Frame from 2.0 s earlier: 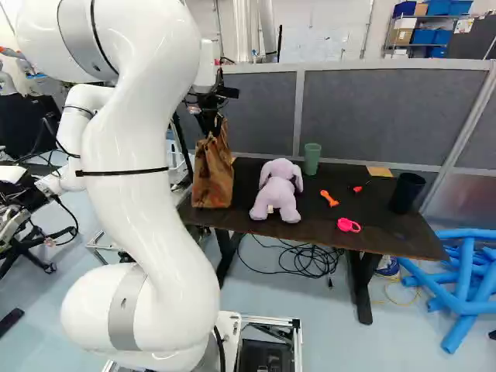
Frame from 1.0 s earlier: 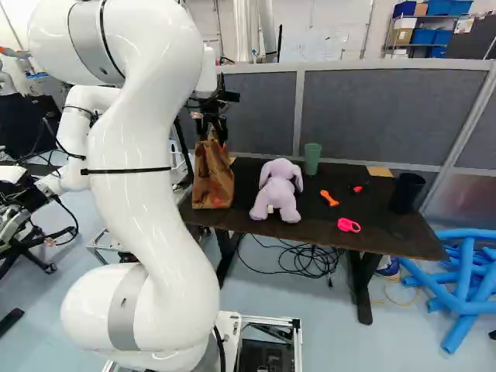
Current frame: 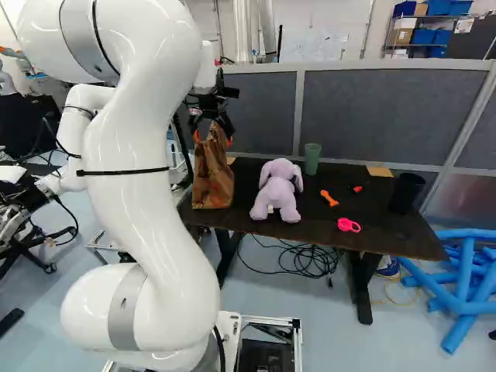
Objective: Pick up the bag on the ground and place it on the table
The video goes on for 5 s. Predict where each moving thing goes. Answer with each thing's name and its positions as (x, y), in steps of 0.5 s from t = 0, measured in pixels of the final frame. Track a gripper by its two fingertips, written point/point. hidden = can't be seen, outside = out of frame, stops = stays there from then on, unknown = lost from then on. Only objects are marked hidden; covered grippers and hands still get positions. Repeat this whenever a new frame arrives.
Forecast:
brown paper bag: (212, 171) (212, 171) (212, 171) (212, 171) (212, 171) (213, 170) (215, 167) (217, 162) (220, 156) (223, 151) (226, 147)
black gripper with orange fingertips: (196, 141)/(229, 146) (193, 136)/(225, 140) (190, 133)/(223, 137) (187, 130)/(221, 134) (184, 128)/(220, 131) stops

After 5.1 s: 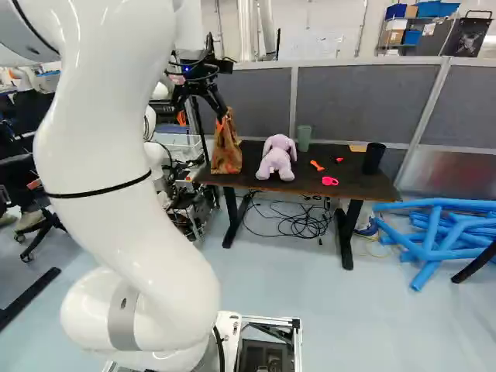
black gripper with orange fingertips: (183, 127)/(219, 130) (183, 127)/(219, 130) (183, 127)/(219, 130) (187, 130)/(222, 134) (190, 134)/(226, 137) (196, 142)/(232, 145) (201, 149)/(237, 153) (206, 156)/(241, 159) (210, 163)/(243, 165) (212, 169)/(245, 171) (214, 175)/(248, 177)

